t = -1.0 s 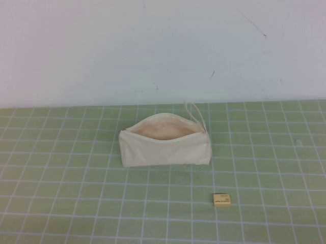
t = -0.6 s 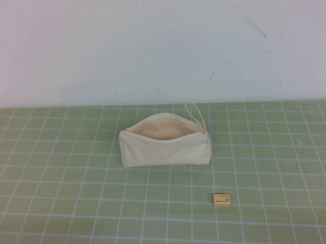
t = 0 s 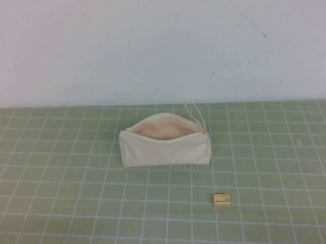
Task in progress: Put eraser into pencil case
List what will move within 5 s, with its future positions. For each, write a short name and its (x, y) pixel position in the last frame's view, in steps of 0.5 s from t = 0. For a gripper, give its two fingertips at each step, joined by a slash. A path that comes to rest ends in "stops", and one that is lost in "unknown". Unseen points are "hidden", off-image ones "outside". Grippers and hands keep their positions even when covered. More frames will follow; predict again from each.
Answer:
small tan eraser: (222, 200) (222, 200) (222, 200) (222, 200) (222, 200) (222, 200) (222, 200) (220, 184) (188, 143) (169, 118) hidden
robot's right gripper: outside outside outside outside (266, 167)/(266, 167) (228, 207)/(226, 191) (231, 208)/(229, 192) (228, 190)/(228, 181) (180, 106)/(183, 97) (169, 126)/(174, 115) (172, 82)/(175, 77)

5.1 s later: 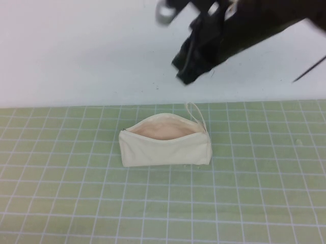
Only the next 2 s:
robot's right gripper: (177, 64)/(179, 63) (265, 87)/(265, 86) outside outside outside

